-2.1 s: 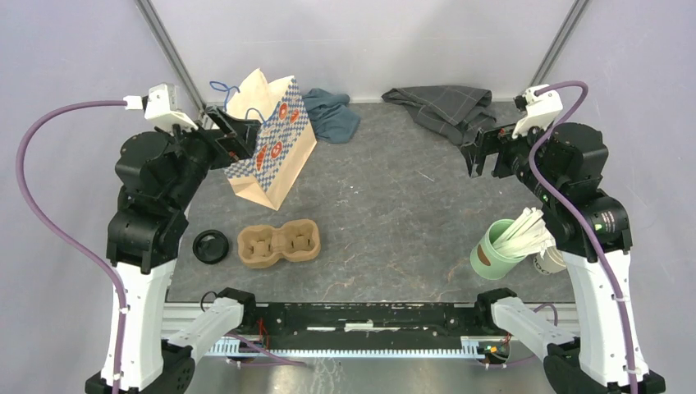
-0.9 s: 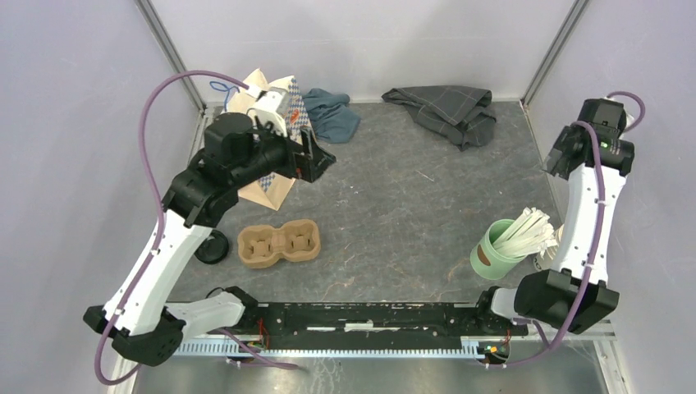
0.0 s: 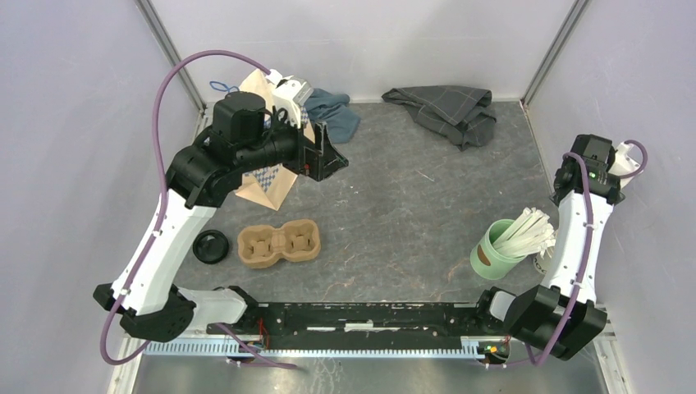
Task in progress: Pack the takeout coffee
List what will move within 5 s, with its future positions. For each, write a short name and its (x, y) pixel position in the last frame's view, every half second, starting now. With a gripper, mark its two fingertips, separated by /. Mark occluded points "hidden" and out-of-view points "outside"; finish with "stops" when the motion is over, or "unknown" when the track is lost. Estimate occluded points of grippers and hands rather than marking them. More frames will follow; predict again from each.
white paper cup: (568, 244) (573, 244) (576, 245) (579, 247) (599, 232) (553, 157) (439, 195) (411, 206) stops
robot's left gripper: (320, 149)/(347, 161) (322, 151)/(348, 163) (322, 151)/(348, 164) (326, 153)/(352, 165) (329, 155)/(355, 169) (329, 156)/(355, 169) (301, 182)/(331, 182) (287, 197)/(317, 186) (265, 218)/(289, 199) (219, 232)/(232, 210) (207, 234)/(216, 222)
robot's right gripper: (568, 209)/(584, 224) (569, 218)/(581, 229) (569, 223)/(576, 229) (573, 226)/(573, 226) (584, 213)/(584, 213) (568, 136)/(568, 136) (398, 193)/(398, 193) (401, 205)/(401, 204) (397, 189)/(412, 174) (391, 210)/(406, 191) (400, 218)/(417, 199)

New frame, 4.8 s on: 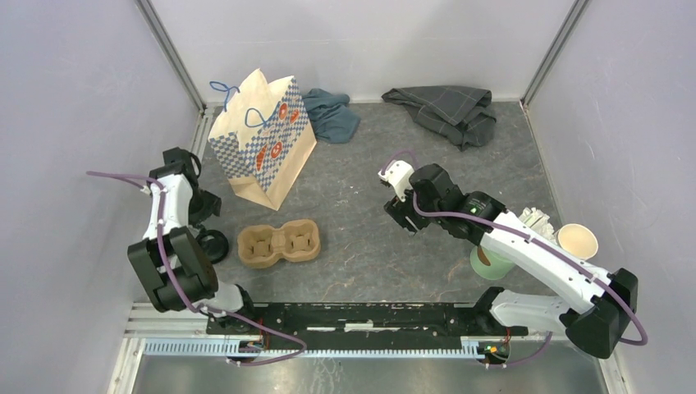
black cup lid: (211, 246) (211, 246) (211, 246) (210, 246) (203, 232) (212, 215) (274, 210) (304, 194) (308, 188) stops
robot's left gripper: (206, 232)/(216, 217) (213, 236)/(218, 229) (216, 233)/(217, 231) (215, 232)/(215, 232) (207, 229)/(207, 229) (209, 204)/(209, 204) (241, 157)/(241, 157) (253, 173)/(254, 172) (324, 186)/(341, 183) (317, 183)/(334, 183) (318, 185)/(325, 185)
robot's right gripper: (400, 220)/(416, 200) (399, 217)/(416, 198) (399, 217)/(415, 198) (399, 217)/(415, 198) (398, 218)/(415, 198) (392, 216)/(409, 195) (376, 204)/(393, 188) (377, 193)/(394, 182) (392, 201)/(410, 191) (407, 200)/(427, 190) (408, 202)/(428, 191)

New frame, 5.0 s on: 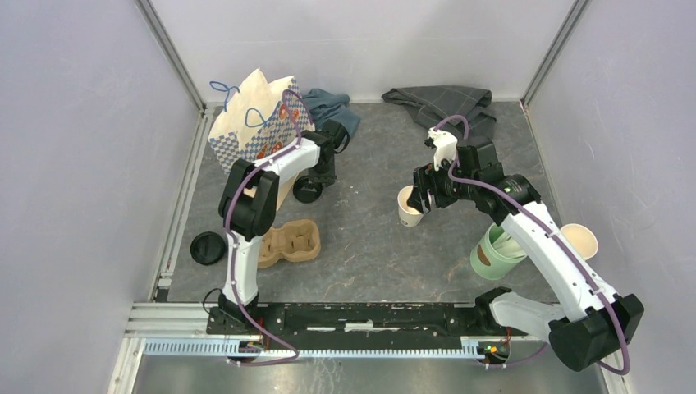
black cup lid: (308, 188) (330, 167) (369, 129) (387, 138) (393, 145) (395, 148) (398, 149) (399, 148) (409, 164) (413, 188) (414, 199)
robot's left gripper: (318, 185)/(325, 185) (331, 180)/(331, 180) (373, 121)/(373, 121) (385, 132)/(385, 132) (390, 140)/(390, 140) (394, 143)/(394, 143) (397, 142)/(397, 142) (398, 141)/(398, 141) (376, 153)/(383, 143) (343, 168)/(364, 161) (344, 175)/(365, 171)
robot's right gripper: (408, 202)/(428, 191) (408, 200)/(430, 188) (396, 174)/(415, 161) (395, 146)/(408, 134) (395, 146)/(410, 135) (395, 148)/(410, 137) (395, 148)/(409, 138) (396, 148)/(410, 138) (402, 156)/(420, 149) (401, 194)/(423, 183) (402, 199)/(424, 185)

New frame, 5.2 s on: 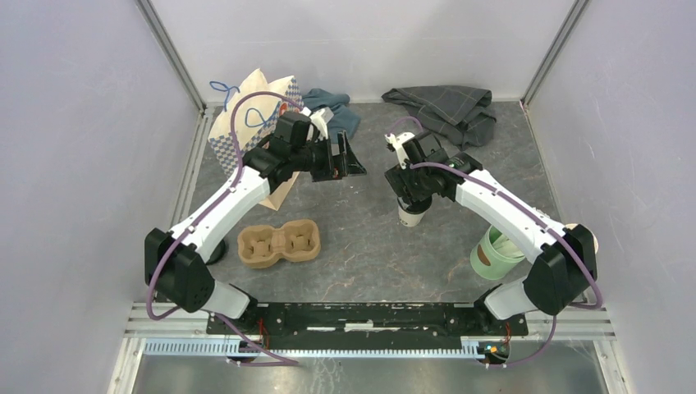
robot's left gripper: (343, 176)/(365, 172) (347, 174)/(368, 171) (347, 175)/(368, 171) (347, 176)/(369, 172) (347, 175)/(369, 172) (379, 188)/(398, 183) (395, 200)/(410, 194) (399, 199)/(407, 195) (392, 199)/(409, 191) (386, 193)/(394, 188) (387, 193)/(393, 189)
robot's right gripper: (402, 199)/(425, 185) (403, 198)/(426, 185) (403, 197)/(426, 184) (403, 200)/(426, 187) (403, 200)/(427, 187) (424, 186)/(447, 181) (425, 201)/(437, 203) (425, 199)/(432, 201) stops

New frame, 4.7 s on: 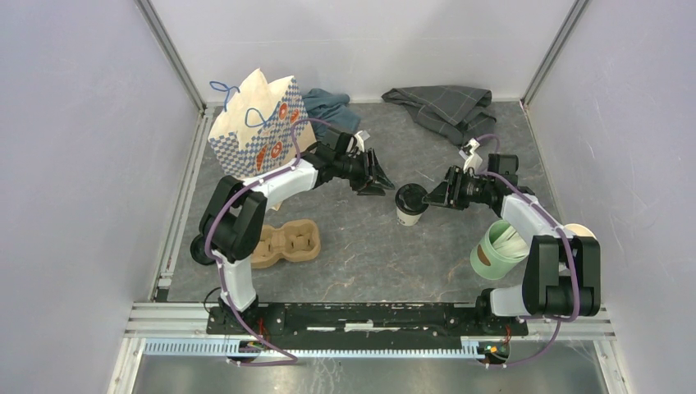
robot's left gripper: (386, 193)/(394, 188) (388, 196)/(393, 193) (388, 199)/(395, 195) (389, 193)/(398, 188) (392, 194)/(397, 191) (390, 198)/(394, 196) (388, 195)/(396, 191) (395, 196)/(407, 191) (398, 200)/(406, 197) (396, 199)/(404, 196) (391, 189)/(408, 185)

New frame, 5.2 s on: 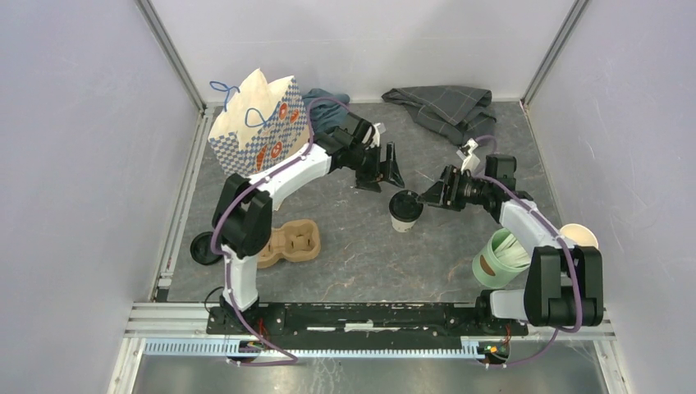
robot's left gripper: (383, 191)/(403, 187) (388, 211)/(398, 208) (385, 202)/(400, 199) (379, 207)/(389, 204) (383, 208)/(387, 206) (382, 211)/(386, 209) (383, 214)/(387, 213) (383, 215)/(386, 214) (372, 202)/(386, 201) (381, 214)/(392, 212) (386, 214)/(393, 212)

